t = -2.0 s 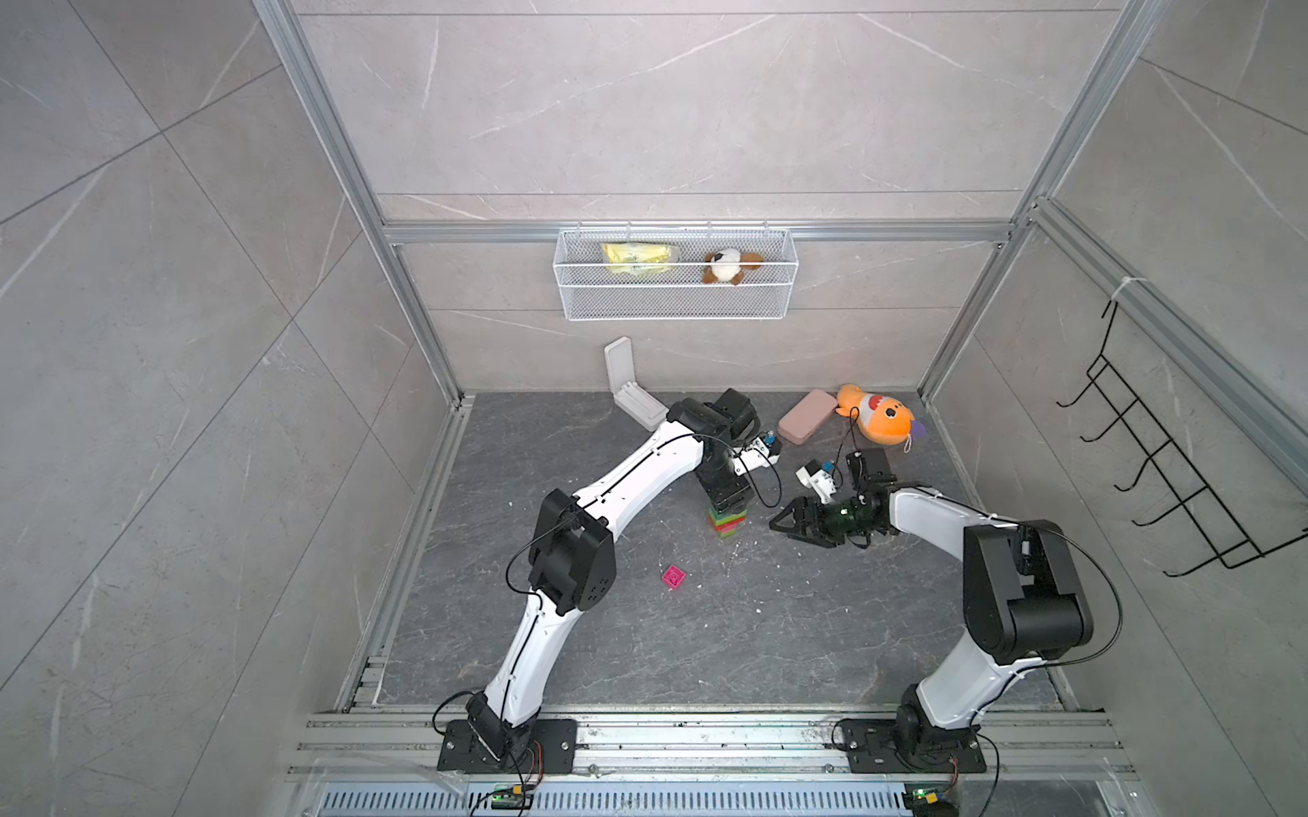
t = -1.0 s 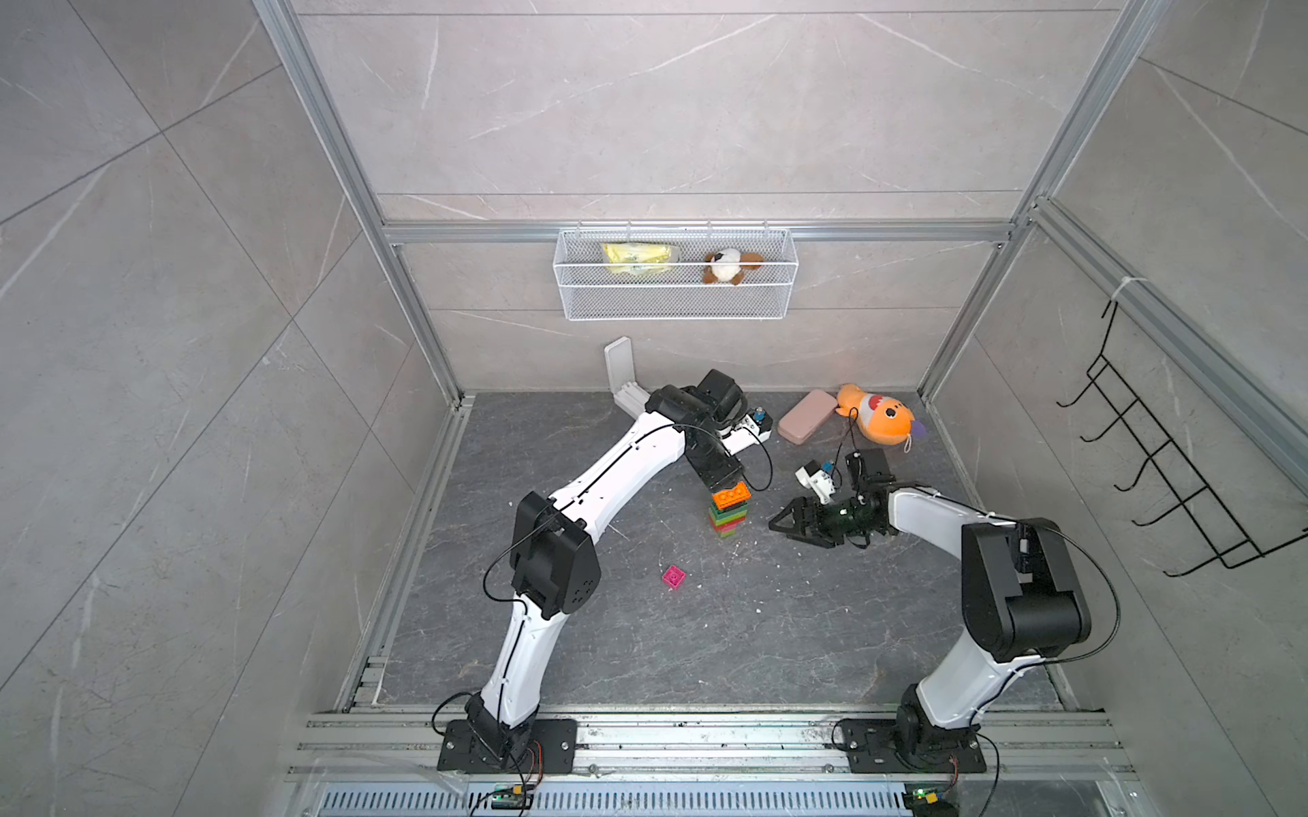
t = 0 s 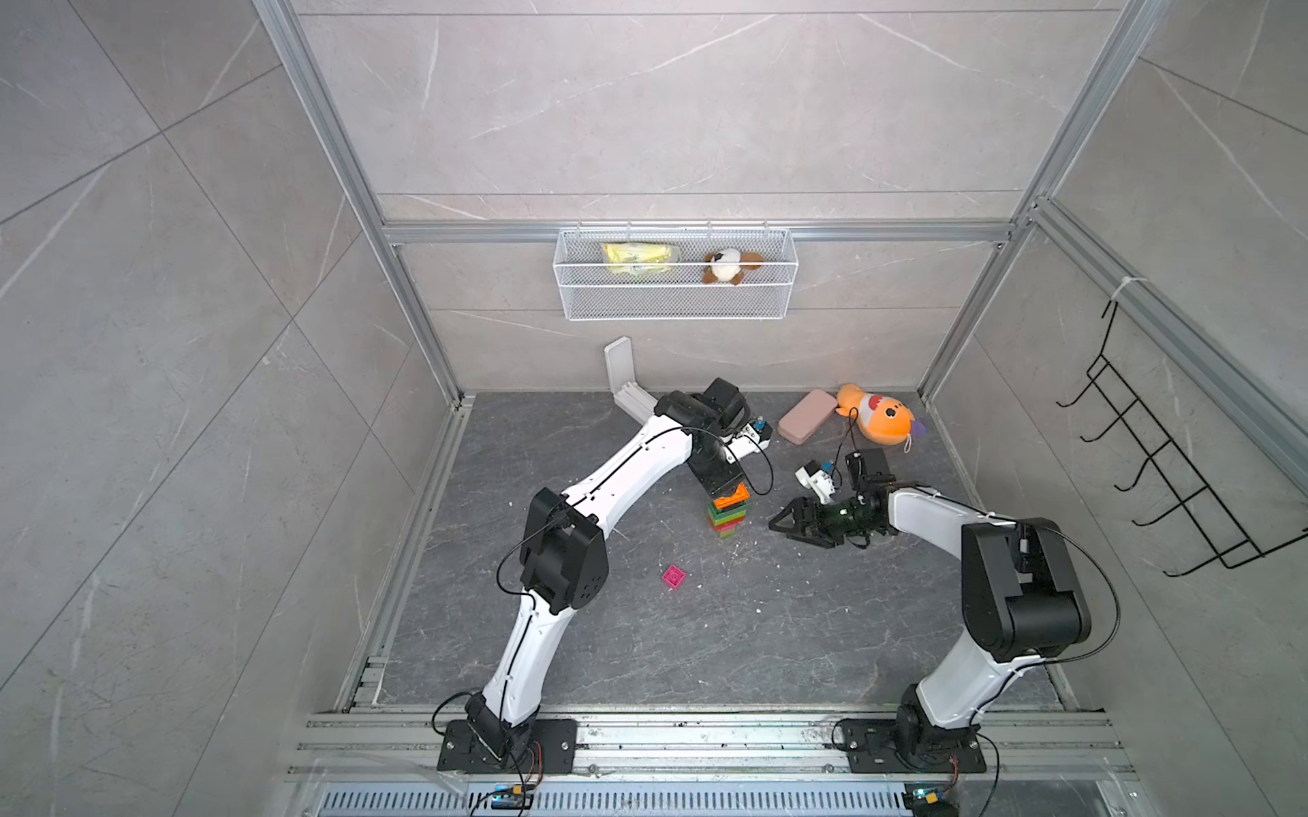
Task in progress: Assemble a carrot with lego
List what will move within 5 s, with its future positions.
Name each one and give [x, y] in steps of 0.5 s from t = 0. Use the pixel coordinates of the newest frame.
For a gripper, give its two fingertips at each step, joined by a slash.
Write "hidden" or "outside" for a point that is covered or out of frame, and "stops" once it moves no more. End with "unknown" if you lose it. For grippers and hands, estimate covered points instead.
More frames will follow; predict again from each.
robot's left gripper: [718, 475]/[732, 494] [718, 477]/[731, 495] [716, 479]/[730, 498] [714, 473]/[730, 494] [715, 466]/[734, 490] [671, 446]/[700, 462] [576, 445]/[610, 443] [571, 438]/[606, 435] [572, 438]/[607, 435] [582, 447]/[616, 445] [659, 484]/[692, 506]
robot's right gripper: [770, 526]/[788, 535] [770, 525]/[786, 532] [769, 522]/[785, 528] [769, 522]/[785, 528] [769, 522]/[785, 528] [742, 543]/[762, 530] [674, 597]/[695, 567] [668, 589]/[685, 566] [669, 588]/[682, 570] [685, 575]/[694, 562] [770, 509]/[782, 502]

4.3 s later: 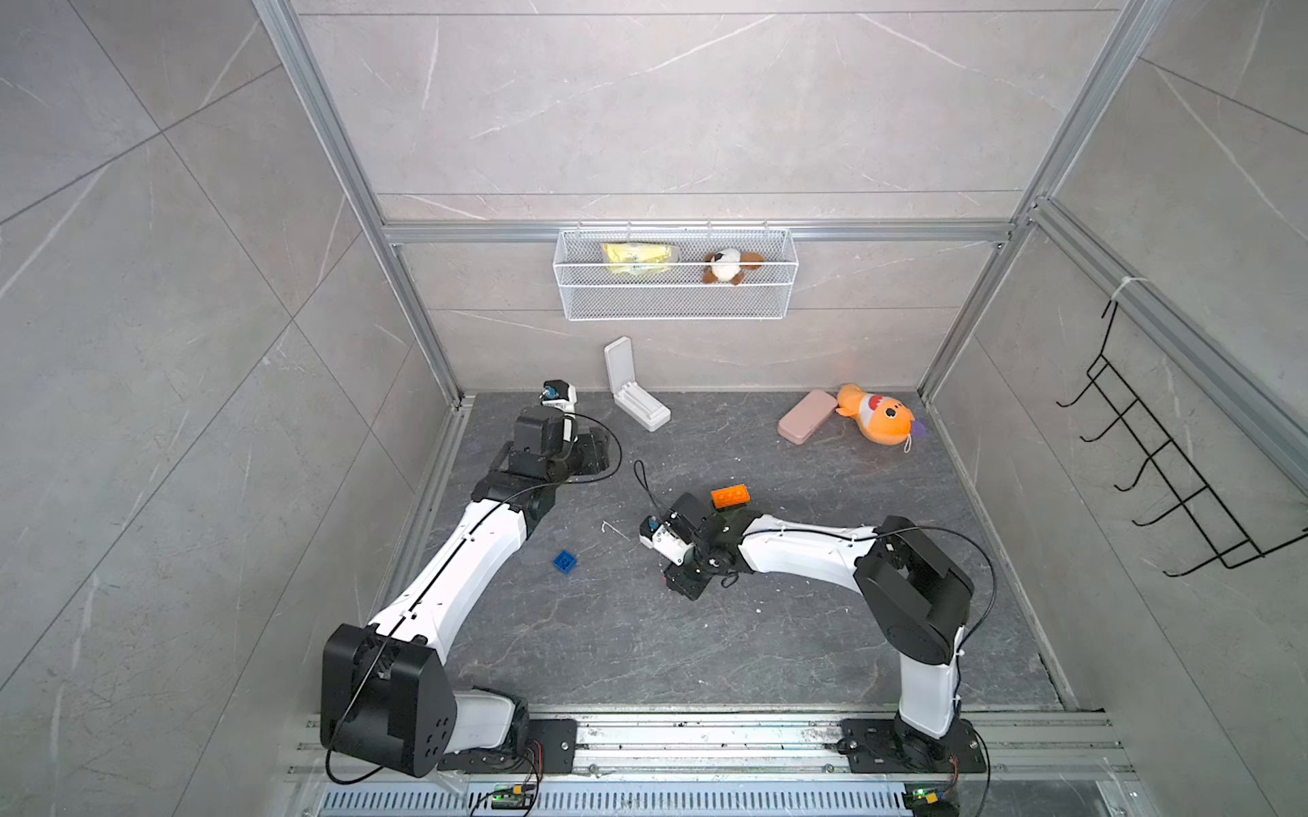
orange, green and red lego stack: [728, 509] [728, 509] [728, 509] [728, 509] [729, 509] [730, 511] [715, 523] [703, 535] stops
pink lego brick: hidden hidden hidden [783, 504] [783, 504] [783, 504] [781, 507] [772, 510] [764, 514] [747, 517] [729, 519]
robot's left gripper: [574, 438]/[608, 435] [628, 472]/[663, 484] [682, 498]/[711, 528] [711, 485]/[732, 516] [723, 493]/[736, 517] [727, 503]/[735, 519] [711, 519]/[716, 534] [700, 533]/[703, 551] [694, 527]/[700, 559] [683, 513]/[700, 551] [644, 501]/[673, 502]
robot's right gripper: [671, 585]/[680, 572] [740, 526]/[751, 515] [776, 509]/[788, 503] [777, 510]/[789, 504] [777, 510]/[789, 504] [777, 510]/[789, 504] [775, 513]/[787, 507] [768, 518]/[778, 511] [761, 524]/[771, 515] [752, 527]/[757, 513] [732, 530]/[732, 514]

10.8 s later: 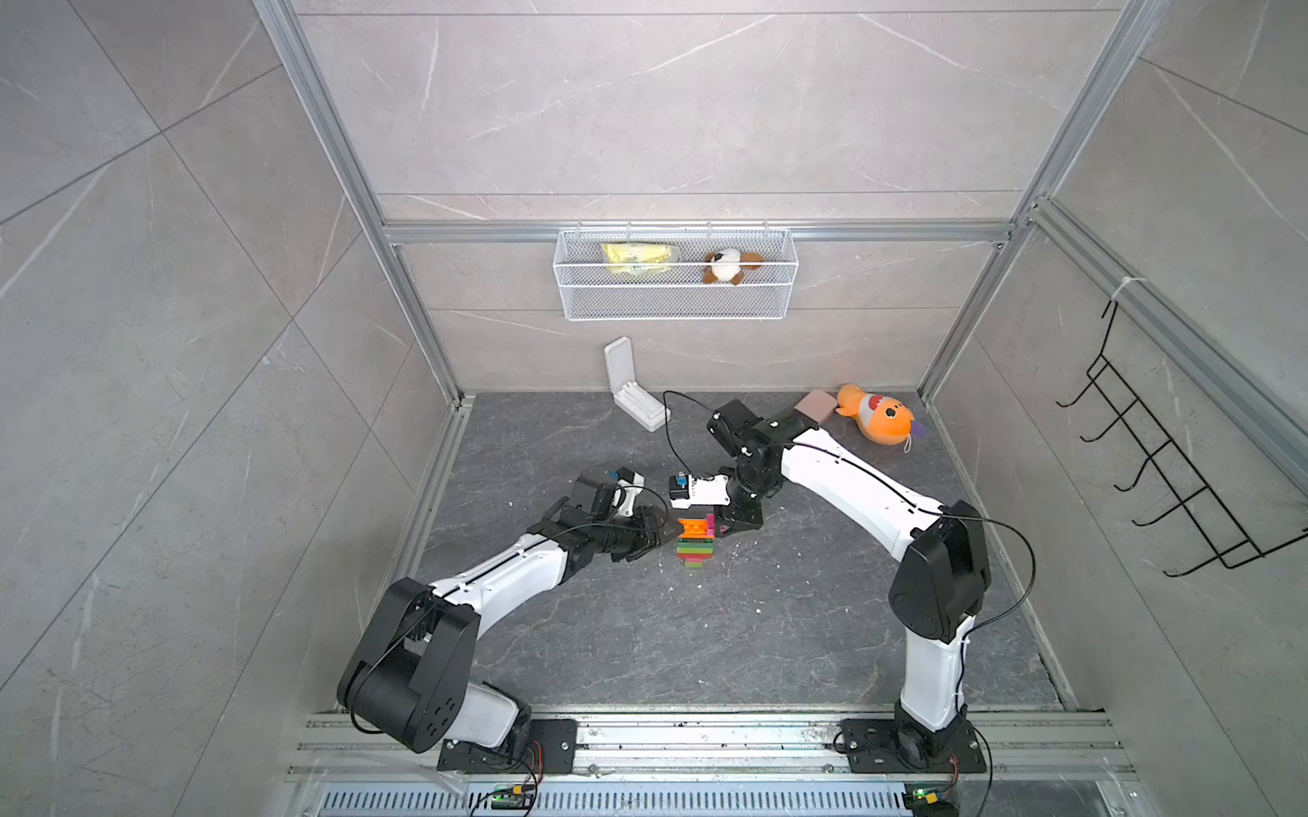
robot's left gripper: [664, 540]/[683, 531] [664, 539]/[682, 530] [663, 539]/[682, 530] [663, 543]/[684, 533] [655, 527]/[680, 517] [573, 494]/[608, 500] [540, 556]/[578, 575] [550, 562]/[574, 576] [557, 561]/[571, 569] [566, 542]/[579, 549] [652, 497]/[661, 512]
robot's right gripper: [719, 535]/[719, 520] [719, 535]/[718, 520] [718, 536]/[718, 518] [717, 545]/[718, 512] [718, 529]/[723, 489] [727, 516]/[745, 481] [729, 530]/[748, 500] [726, 530]/[744, 501] [724, 533]/[741, 505] [731, 531]/[750, 506] [725, 518]/[740, 517]

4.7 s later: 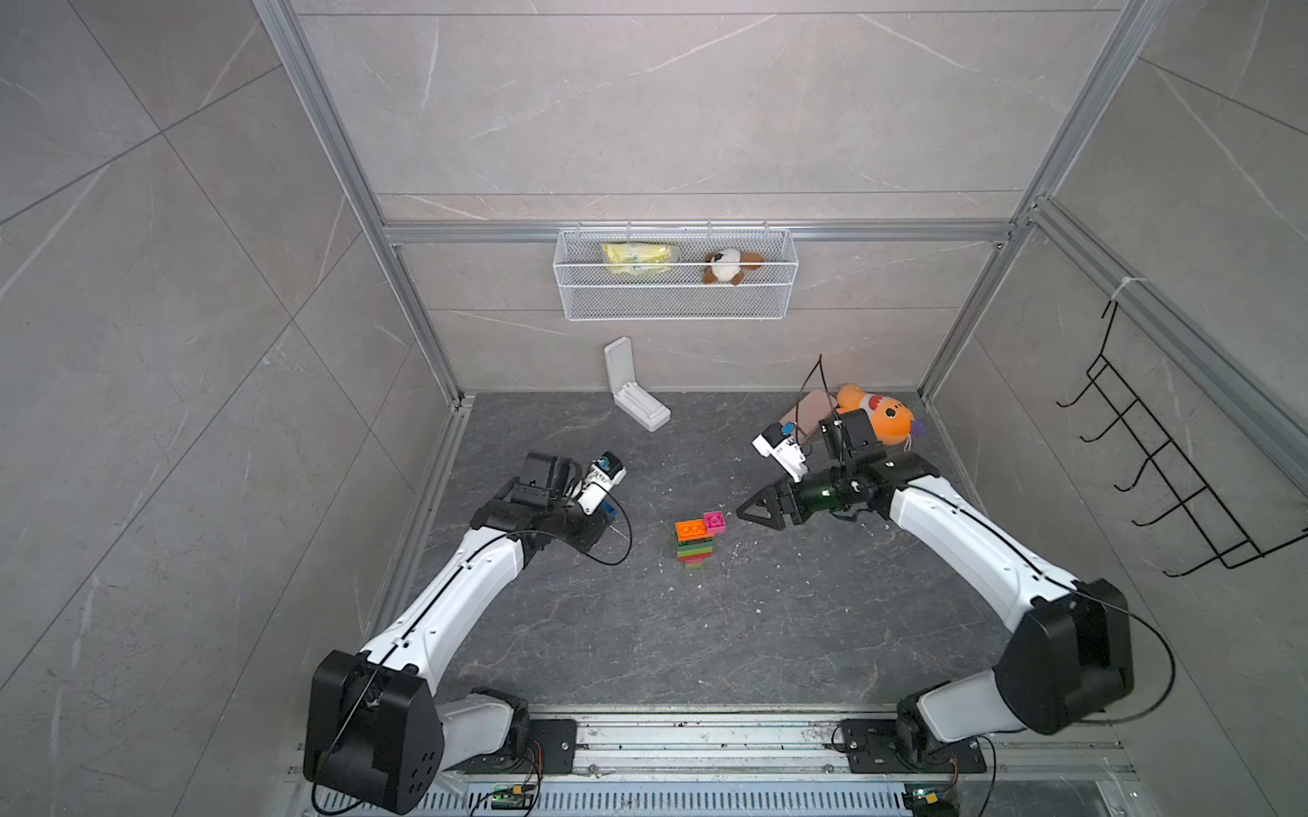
blue lego brick: [607, 511] [641, 516] [676, 522] [682, 525] [681, 527] [679, 527] hidden hidden hidden hidden [676, 527]
robot's left gripper: [598, 510]/[610, 521] [669, 506]/[677, 521] [679, 515]/[685, 531] [676, 518]/[682, 533] stops
robot's right gripper: [737, 514]/[755, 502] [721, 520]/[734, 522] [716, 520]/[727, 524] stops

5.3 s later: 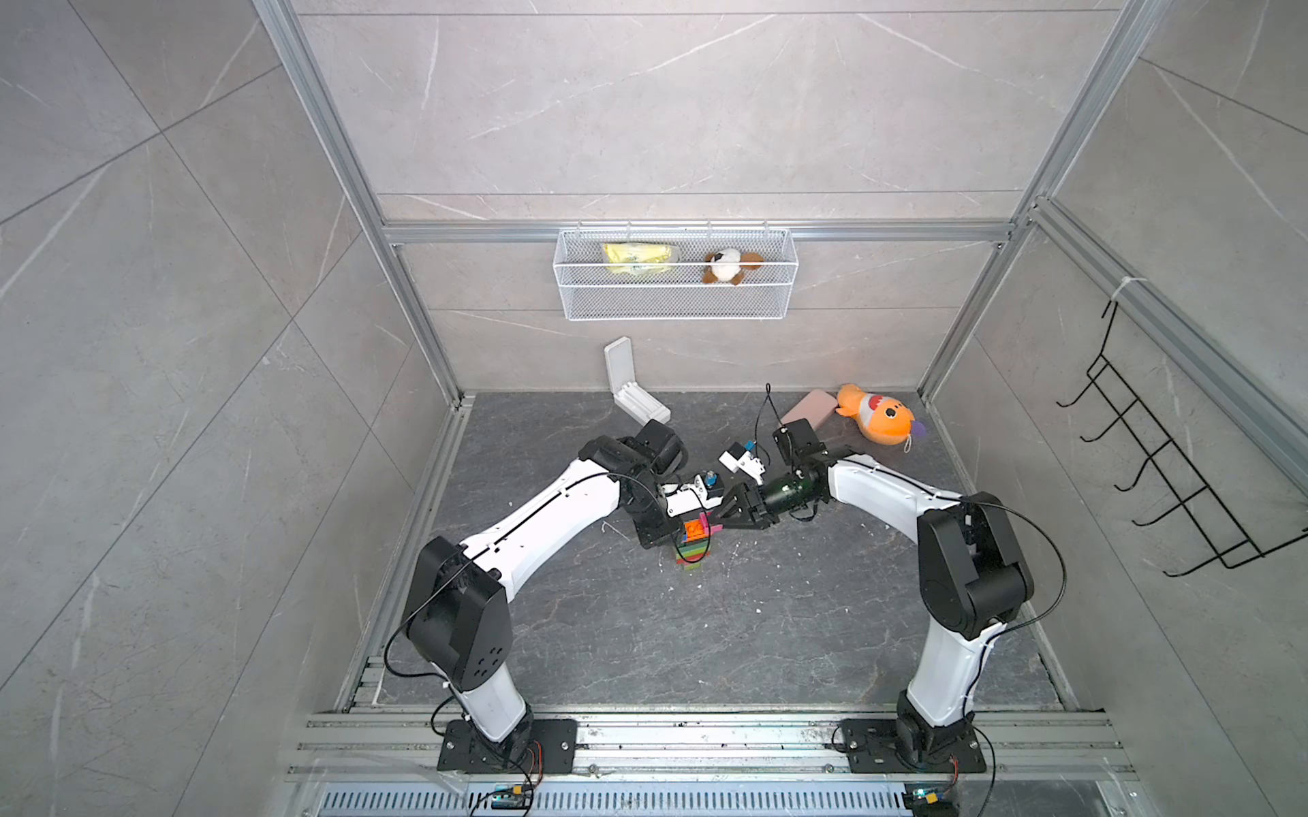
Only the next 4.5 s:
robot's left gripper: [670, 527]/[676, 543] [671, 526]/[677, 541] [668, 526]/[674, 541] [666, 528]/[672, 542] [665, 529]/[671, 544] [665, 528]/[671, 543] [664, 529]/[671, 544] [663, 521]/[677, 550] [665, 499]/[685, 531] [625, 453]/[654, 475]
robot's right gripper: [710, 521]/[718, 525] [709, 522]/[717, 526] [709, 522]/[717, 526] [708, 522]/[717, 526] [708, 521]/[717, 525] [708, 521]/[717, 525] [708, 518]/[718, 522] [708, 519]/[719, 523] [735, 539]/[750, 525] [708, 570]/[723, 537]

